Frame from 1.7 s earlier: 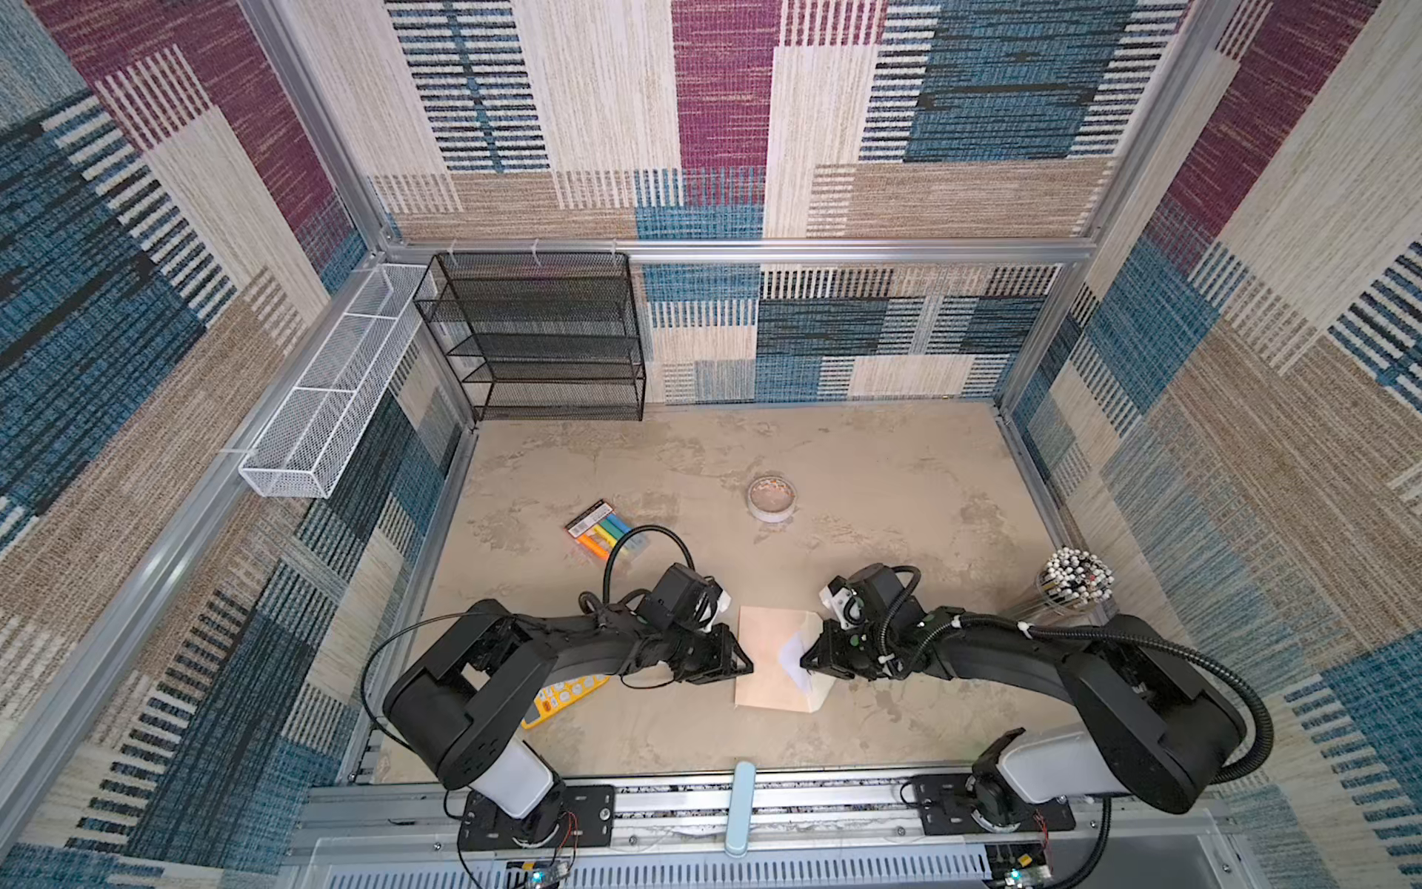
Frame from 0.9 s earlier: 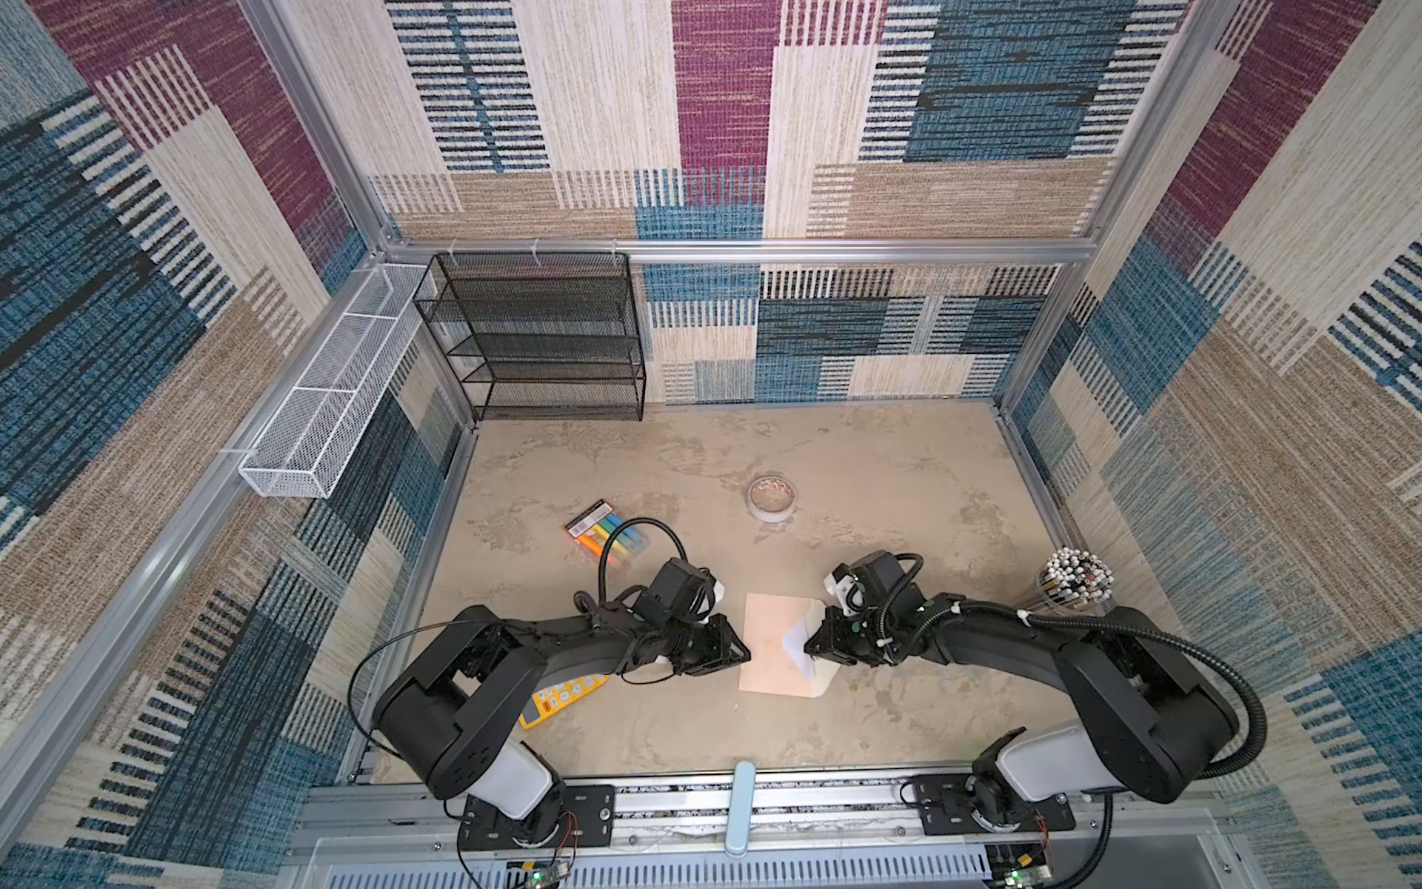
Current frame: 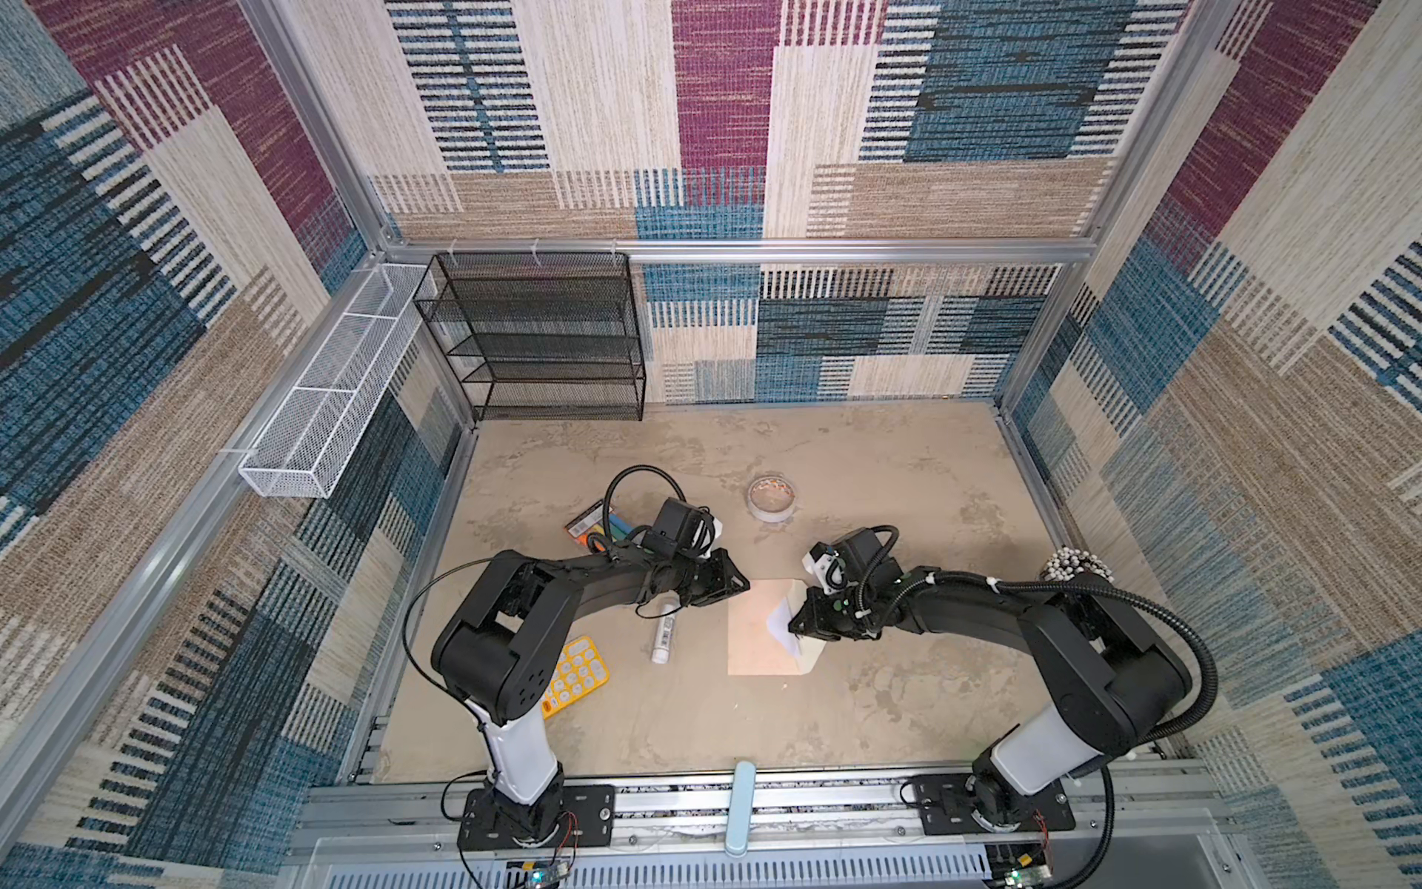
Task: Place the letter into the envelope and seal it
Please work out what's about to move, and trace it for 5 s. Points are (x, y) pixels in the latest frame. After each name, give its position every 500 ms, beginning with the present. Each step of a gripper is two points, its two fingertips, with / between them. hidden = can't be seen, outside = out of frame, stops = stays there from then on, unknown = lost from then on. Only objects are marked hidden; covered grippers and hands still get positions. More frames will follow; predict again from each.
white folded letter: (784, 627) (784, 627) (787, 627) (793, 631) (800, 636) stops
robot's left gripper: (740, 590)/(750, 586) (736, 639)/(747, 635) (739, 651)/(746, 648) stops
robot's right gripper: (790, 629)/(791, 629) (790, 628)/(790, 628) (792, 628)/(792, 628) (807, 635)/(808, 635) (810, 638)/(810, 638) (818, 643)/(818, 644) (821, 650)/(821, 651) stops

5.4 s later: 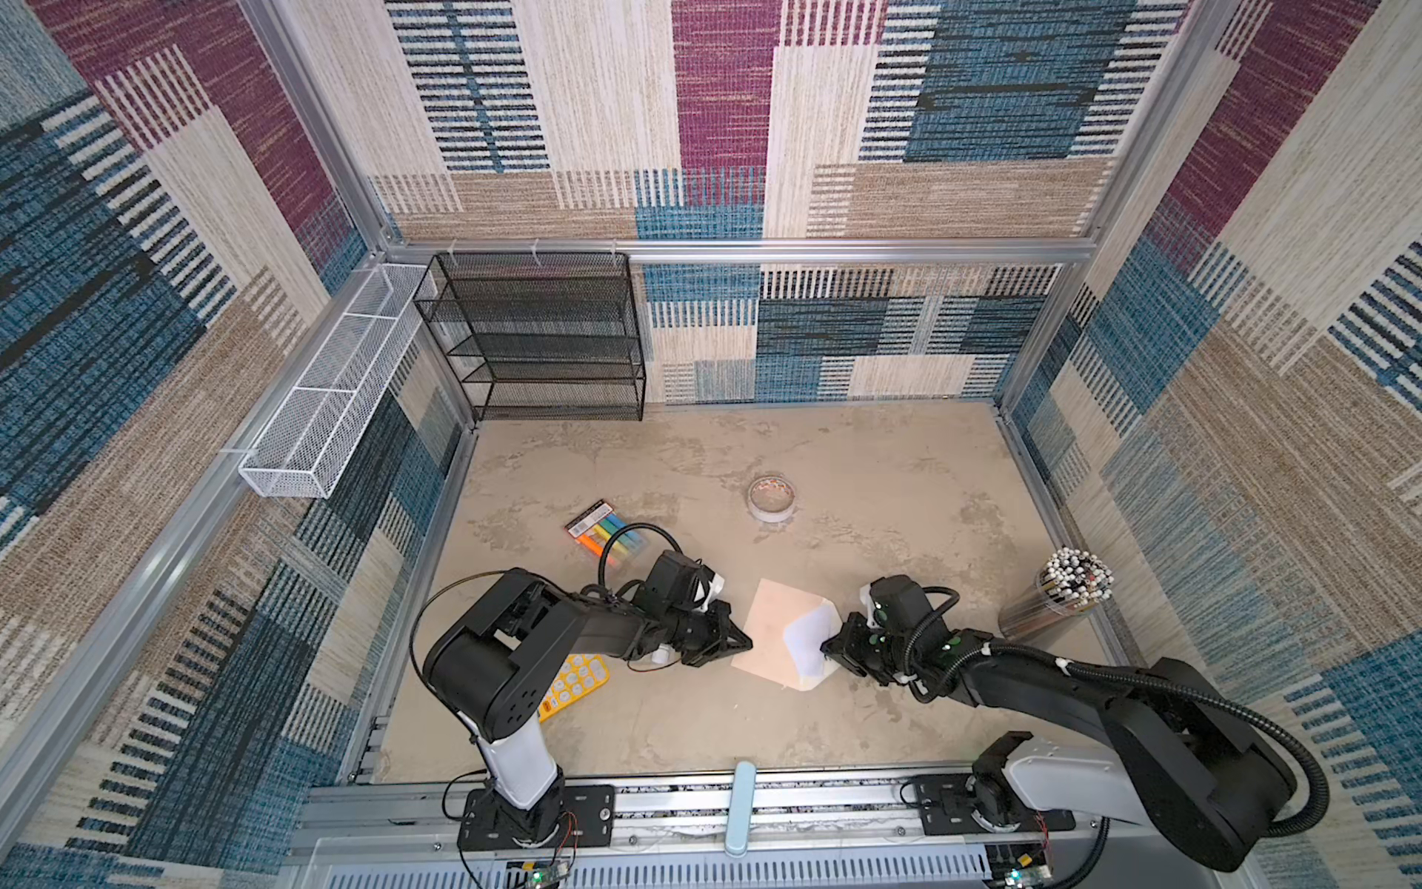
white folded letter: (807, 642) (804, 640) (795, 638) (791, 636) (789, 636) (787, 636) (781, 634) stops
robot's left gripper: (748, 649)/(748, 649) (748, 650)/(749, 649) (749, 649)/(750, 649) (749, 649)/(750, 649) (748, 648)/(752, 645) (745, 646)/(756, 639) (730, 639)/(753, 625) (715, 634)/(741, 620) (722, 640)/(738, 630) stops
robot's right gripper: (822, 649)/(823, 649) (813, 649)/(813, 650) (804, 646)/(804, 647) (799, 646)/(799, 646) (799, 640)/(799, 640) (792, 629)/(807, 639) (798, 621)/(817, 633) (785, 614)/(804, 624) (769, 631)/(789, 640) (759, 630)/(779, 639) (773, 605)/(801, 615)

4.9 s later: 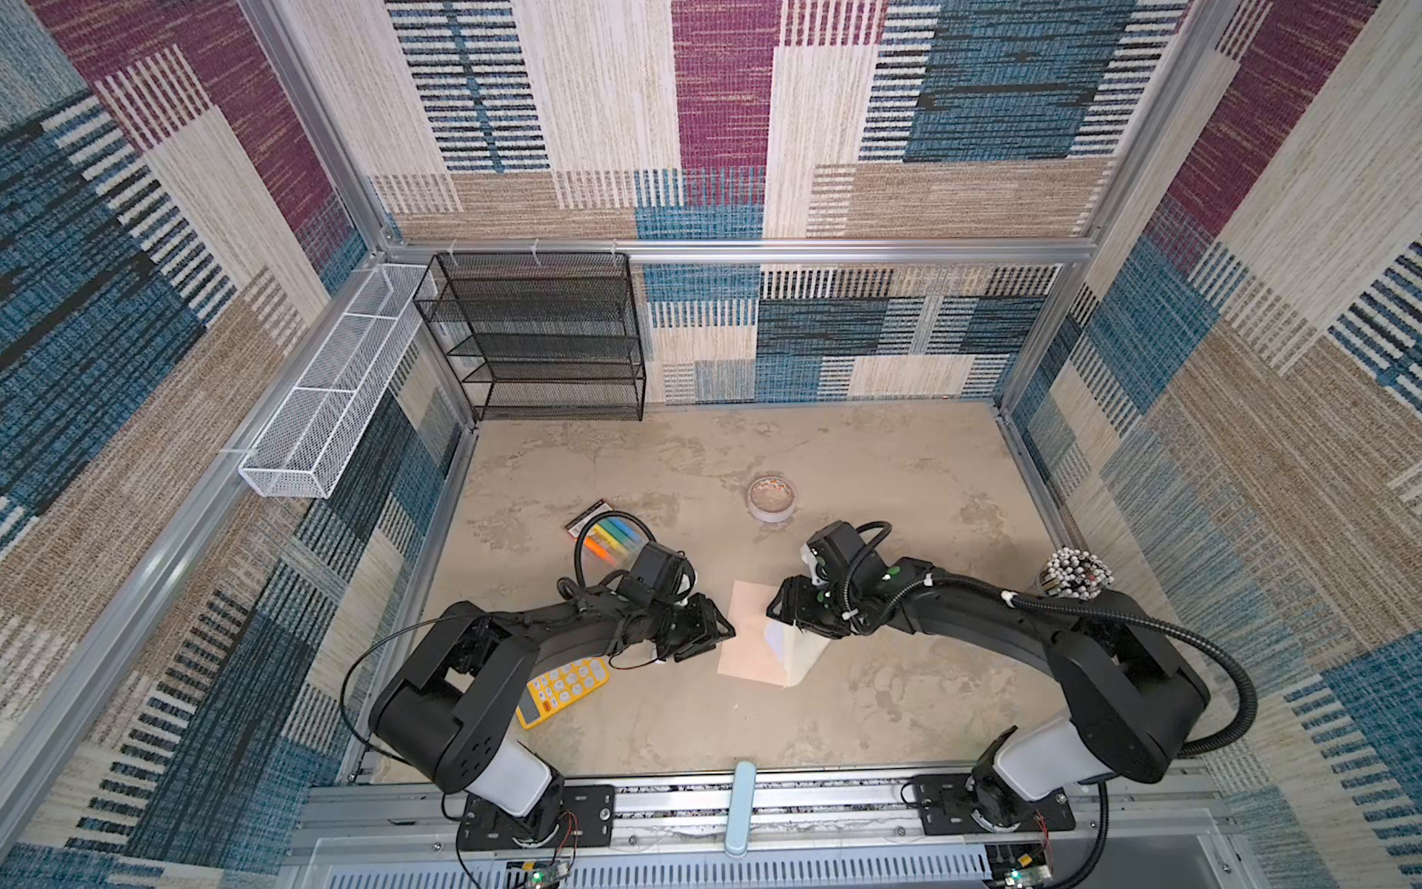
white glue stick: (664, 636) (664, 636) (664, 636) (663, 636) (660, 636) (666, 624) (696, 577) (736, 571) (742, 566) stops
clear glue stick cap: (660, 656) (660, 656) (660, 656) (659, 655) (655, 653) (655, 653) (698, 553) (740, 546) (749, 542) (744, 537) (741, 530)
robot's left gripper: (715, 645)/(734, 633) (689, 602)/(718, 592) (646, 637)/(677, 632) (653, 630)/(675, 629) (654, 635)/(670, 635) (657, 624)/(673, 625) (694, 575)/(709, 579) (738, 564)/(751, 571) (744, 558)/(757, 566) (738, 548)/(751, 557) (735, 545)/(749, 553)
robot's right gripper: (769, 612)/(798, 621) (797, 574)/(827, 583) (797, 578)/(824, 585) (801, 585)/(828, 591) (801, 588)/(827, 594) (801, 580)/(827, 586) (802, 529)/(823, 532) (773, 491)/(791, 490) (743, 505)/(768, 501) (735, 514)/(757, 510) (724, 519)/(747, 514)

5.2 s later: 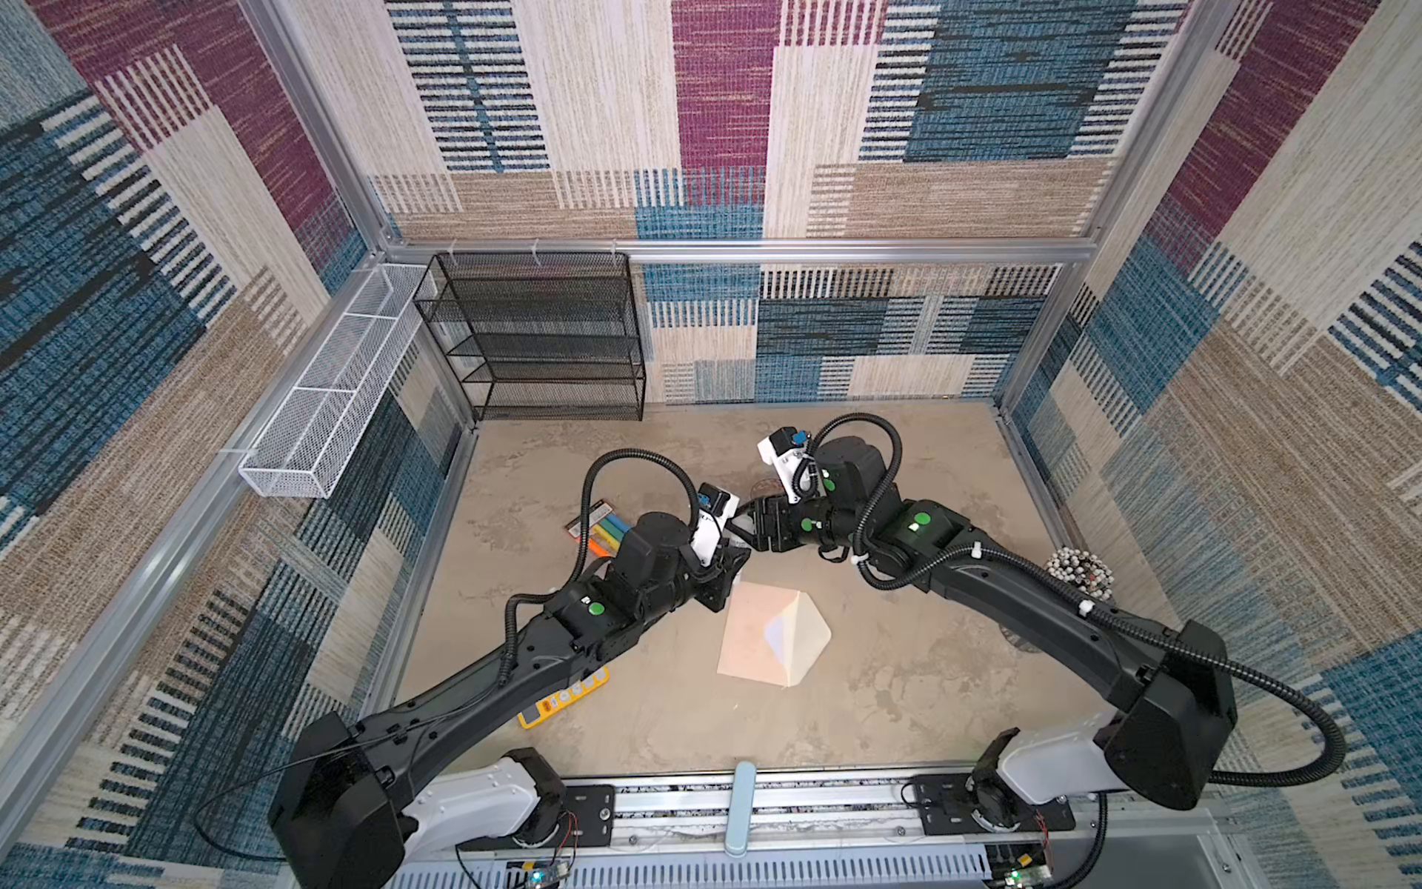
white glue stick: (735, 556) (735, 556) (738, 563) (734, 571) (724, 571) (722, 572) (722, 573) (718, 553) (735, 511) (744, 511) (749, 512)
clear glue stick cap: (740, 527) (740, 527) (745, 513) (749, 496) hidden hidden hidden (847, 569) hidden (847, 569) (847, 569)
robot's left gripper: (735, 544)/(749, 553) (735, 545)/(749, 553) (742, 546)/(755, 555) (732, 566)/(745, 575) (720, 566)/(733, 576) (718, 568)/(732, 577) (719, 571)/(732, 580) (716, 550)/(730, 558) (731, 504)/(745, 510) (743, 504)/(756, 508) (746, 509)/(759, 513)
robot's right gripper: (724, 521)/(748, 515) (730, 521)/(743, 518) (742, 511)/(752, 509) (771, 495)/(782, 493) (842, 535)/(854, 537) (849, 551)/(862, 553) (844, 553)/(868, 557) (830, 504)/(865, 504) (754, 576)/(781, 551) (739, 551)/(765, 530) (740, 539)/(753, 529)

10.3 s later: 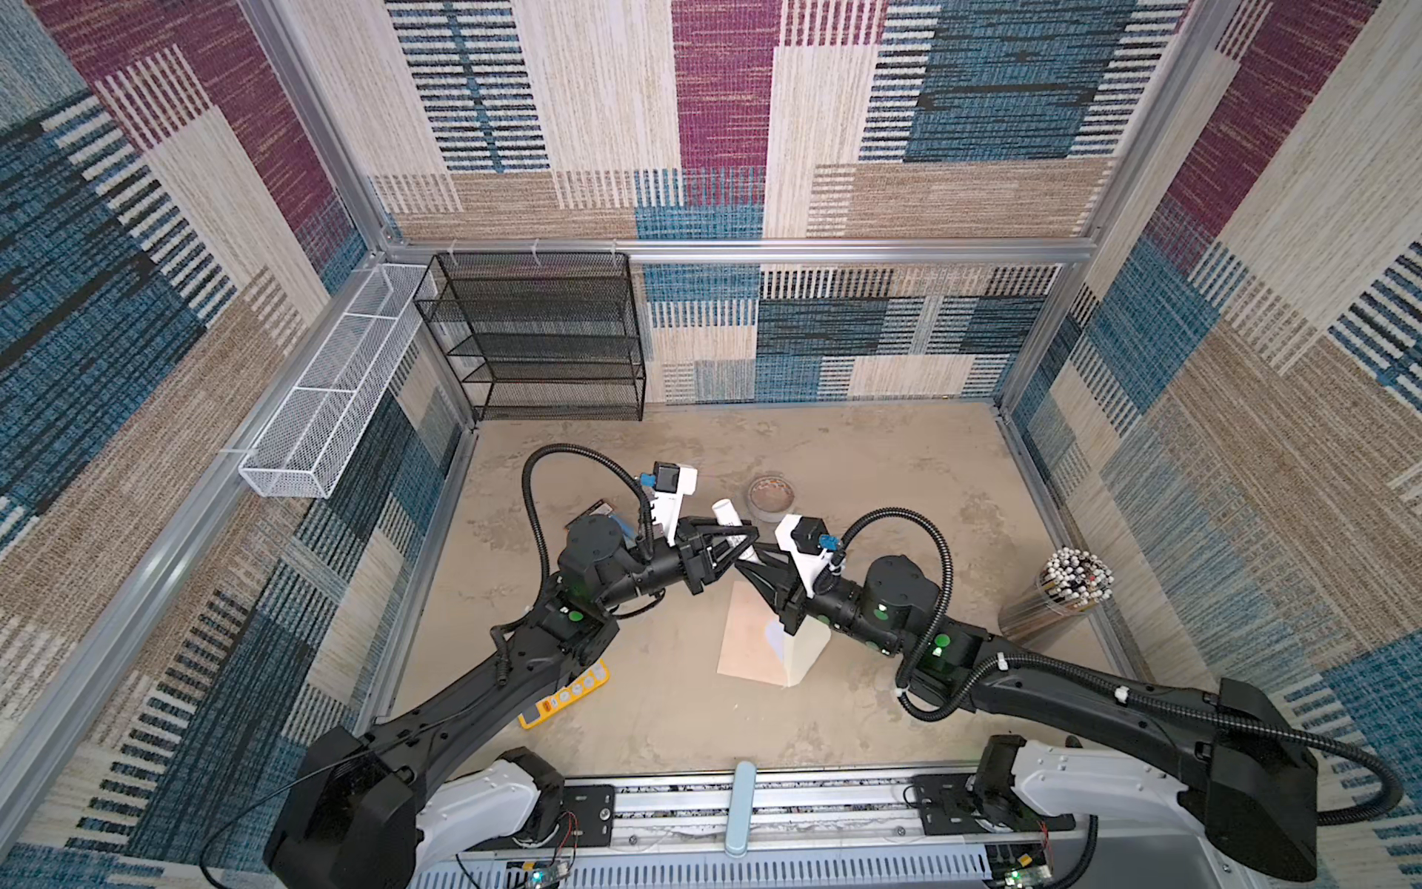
white glue stick: (735, 531) (715, 543) (700, 522) (702, 521) (704, 520) (706, 519) (715, 522) (729, 546) (727, 562) (704, 537) (687, 513)
robot's left gripper: (752, 529)/(758, 534) (737, 548)/(744, 554) (708, 512)/(720, 516) (710, 510)/(722, 514) (710, 511)/(722, 514) (712, 510)/(724, 514) (723, 513)/(734, 517) (745, 540)/(753, 549) (748, 563)/(753, 574) (696, 507)/(709, 511) (692, 503)/(706, 506)
robot's right gripper: (735, 563)/(745, 549) (724, 602)/(735, 568) (715, 585)/(740, 555) (697, 541)/(718, 523) (696, 544)/(714, 528) (700, 541)/(712, 530) (707, 544)/(719, 534) (717, 578)/(726, 565) (724, 617)/(731, 584) (701, 579)/(726, 546) (686, 541)/(713, 517)

